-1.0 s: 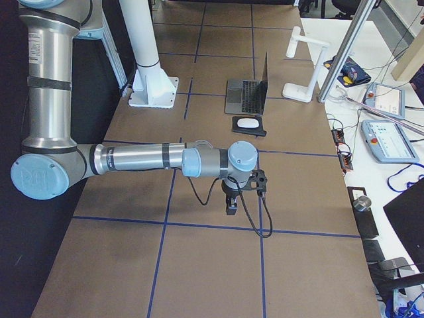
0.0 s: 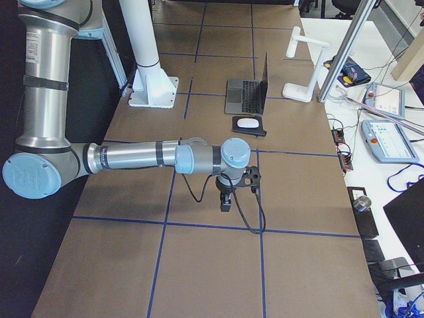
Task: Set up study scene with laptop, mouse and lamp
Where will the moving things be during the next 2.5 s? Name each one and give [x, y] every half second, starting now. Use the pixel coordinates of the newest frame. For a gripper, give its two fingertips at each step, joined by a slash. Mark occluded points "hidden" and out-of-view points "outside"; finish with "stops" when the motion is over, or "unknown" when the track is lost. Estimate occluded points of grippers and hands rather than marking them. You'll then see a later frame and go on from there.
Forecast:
robot's right gripper: [222, 185]/[223, 207] [222, 187]/[224, 209] [223, 188]/[225, 210] [222, 189]/[224, 211] [220, 191]/[221, 213] [219, 194]/[220, 217]

